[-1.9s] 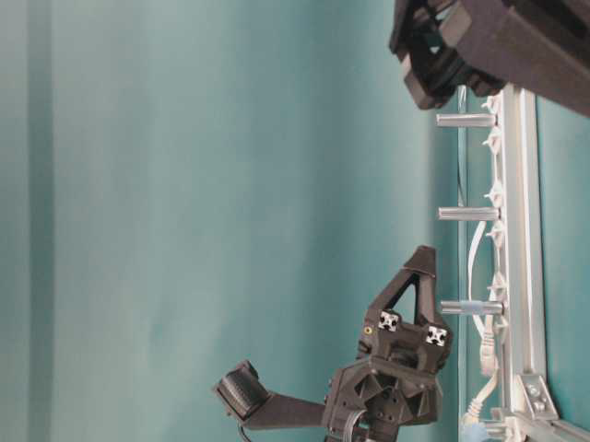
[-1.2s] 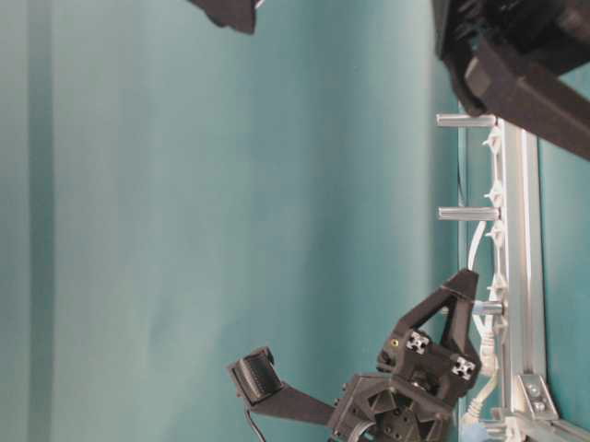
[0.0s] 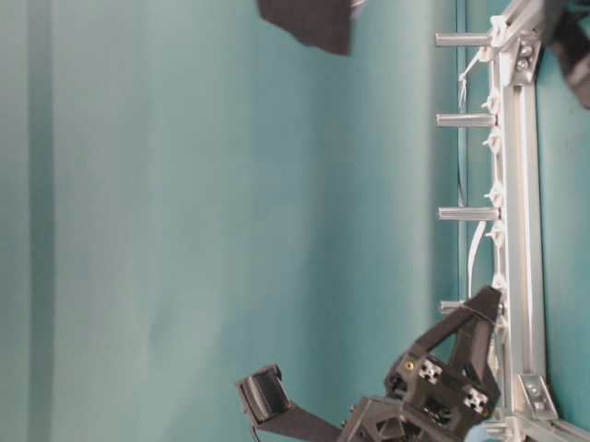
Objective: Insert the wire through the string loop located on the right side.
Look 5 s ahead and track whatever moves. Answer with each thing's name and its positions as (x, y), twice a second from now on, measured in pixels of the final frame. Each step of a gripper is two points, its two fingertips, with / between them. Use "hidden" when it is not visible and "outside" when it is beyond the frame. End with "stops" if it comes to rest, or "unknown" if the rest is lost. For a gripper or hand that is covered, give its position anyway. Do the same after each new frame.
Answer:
left gripper: (490, 288)/(494, 289) (500, 297)/(503, 298) (503, 299)/(507, 301) (504, 300)/(508, 302) (504, 300)/(508, 302) (504, 300)/(508, 302) (515, 307)/(523, 307) (514, 317)/(541, 310) (517, 316)/(547, 310) (523, 316)/(553, 311) (526, 301)/(551, 298)

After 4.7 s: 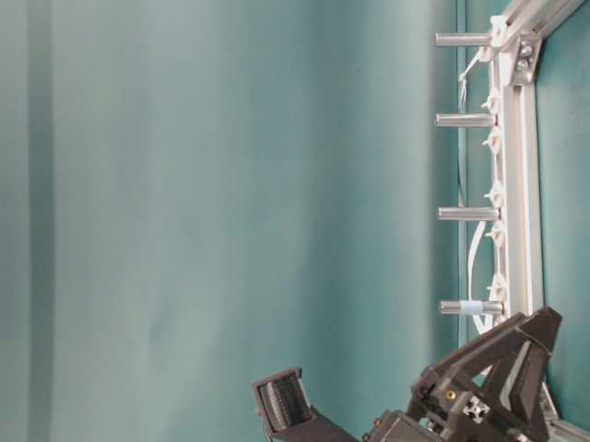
left gripper: (525, 316)/(555, 311) (527, 291)/(548, 289) (530, 267)/(541, 268) (532, 247)/(536, 249) stops

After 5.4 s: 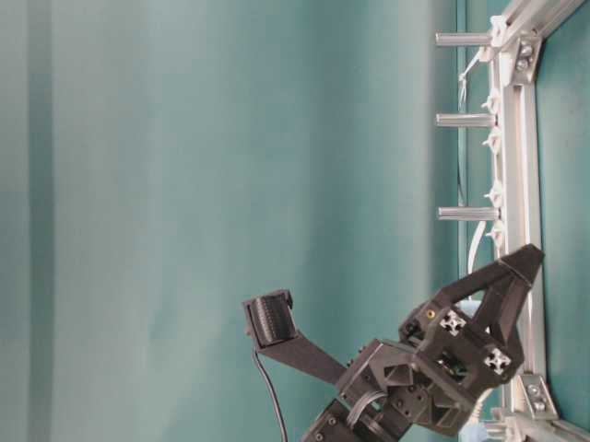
left gripper: (534, 247)/(537, 249) (543, 246)/(551, 247) (553, 247)/(565, 250) (563, 248)/(579, 253) (575, 249)/(588, 258) (588, 250)/(588, 272) outside outside outside outside outside

